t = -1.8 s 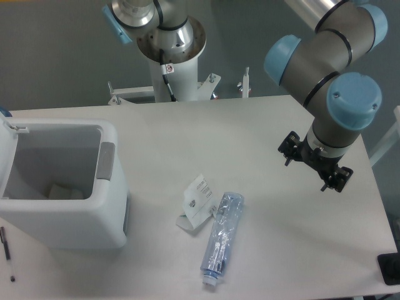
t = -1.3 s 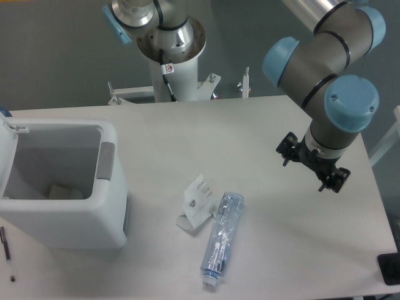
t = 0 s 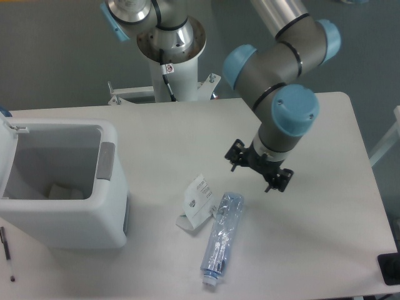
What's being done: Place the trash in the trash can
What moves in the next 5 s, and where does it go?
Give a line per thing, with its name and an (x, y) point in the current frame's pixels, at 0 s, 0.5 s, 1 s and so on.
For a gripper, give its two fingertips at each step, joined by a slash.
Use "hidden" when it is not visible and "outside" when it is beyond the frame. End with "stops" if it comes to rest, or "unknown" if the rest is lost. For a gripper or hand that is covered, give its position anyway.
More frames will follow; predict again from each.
white crumpled wrapper: (197, 205) (197, 205) (197, 205) (197, 205) (197, 206) (197, 209) (197, 211) (199, 215) (202, 221) (182, 213) (115, 185)
gripper: (265, 186)/(234, 167) (232, 194)/(201, 177) (216, 196)/(185, 181) (203, 202)/(173, 189) (190, 206)/(186, 205) (190, 206)/(190, 206) (198, 206)/(198, 206) (197, 205)/(197, 205) (213, 215)/(213, 215) (201, 202)/(198, 201) (106, 164)/(104, 163)

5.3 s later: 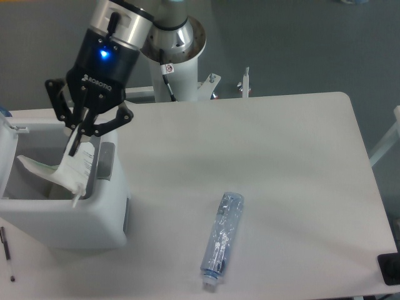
white crumpled wrapper: (66, 169) (62, 171) (63, 181) (64, 191) stops
gripper: (69, 153)/(66, 151) (74, 157)/(49, 145) (78, 159)/(45, 144) (108, 196)/(72, 182) (175, 232)/(131, 219) (244, 242)/(203, 235) (265, 262)/(224, 259) (260, 267)/(222, 261) (249, 263)/(213, 253) (242, 268)/(208, 257) (228, 264)/(196, 253)

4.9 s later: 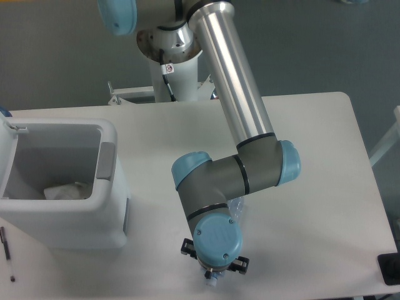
clear plastic bottle: (223, 238) (223, 238) (223, 238) (224, 238) (224, 234) (227, 234) (229, 239) (223, 240) (194, 230) (129, 198) (59, 173)
gripper: (230, 266)/(197, 254) (230, 268)/(198, 258) (228, 272)/(197, 263) (221, 272)/(198, 266) (214, 266)/(201, 262) (222, 268)/(210, 265) (228, 266)/(213, 263) (229, 262)/(211, 258) (205, 256)/(184, 248) (134, 220)/(111, 206) (41, 187)/(20, 170)

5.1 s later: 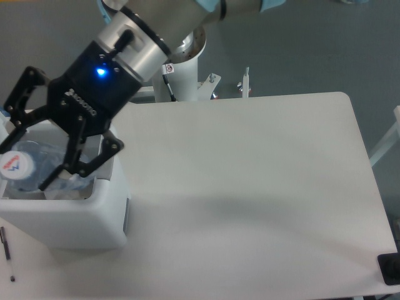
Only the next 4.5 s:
clear plastic bottle: (44, 167) (41, 169) (61, 170) (93, 172) stops
gripper: (31, 180)/(11, 163) (14, 185)/outside (26, 192)/outside (68, 202)/(31, 165) (157, 214)/(112, 181) (238, 212)/(194, 188) (295, 207)/(250, 196) (309, 185)/(271, 168) (310, 176)/(276, 156) (308, 176)/(276, 154)

